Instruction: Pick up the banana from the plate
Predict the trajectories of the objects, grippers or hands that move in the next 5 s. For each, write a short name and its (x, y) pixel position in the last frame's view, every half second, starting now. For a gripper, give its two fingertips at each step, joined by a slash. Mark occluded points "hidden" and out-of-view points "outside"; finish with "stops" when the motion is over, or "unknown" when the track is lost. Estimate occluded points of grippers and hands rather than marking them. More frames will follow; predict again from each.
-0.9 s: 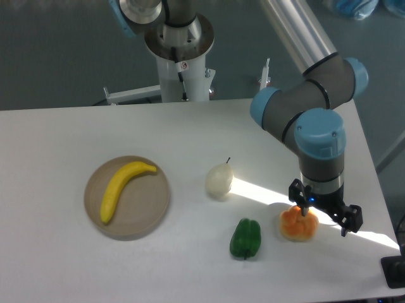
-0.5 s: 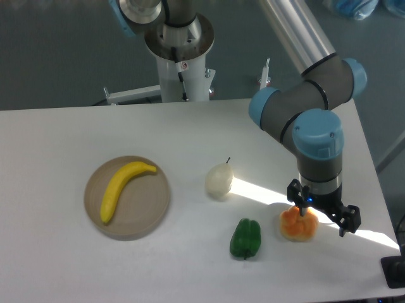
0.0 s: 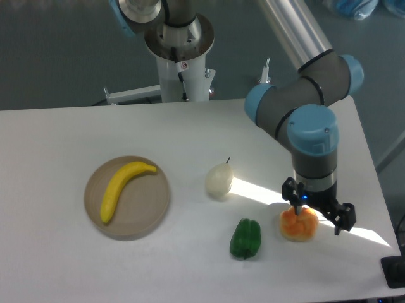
yellow banana: (120, 185) (120, 185) (120, 185) (120, 185) (120, 185) (120, 185) (120, 185) (117, 184) (120, 183) (160, 179) (219, 169)
gripper: (340, 231)/(303, 212) (295, 226)/(256, 216) (220, 199)/(184, 193) (159, 193)/(128, 181) (134, 187)/(106, 172) (130, 186)/(103, 172) (128, 187)/(100, 173) (119, 184)/(110, 179) (119, 184)/(112, 180) (155, 180)/(148, 176) (224, 171)/(215, 168)

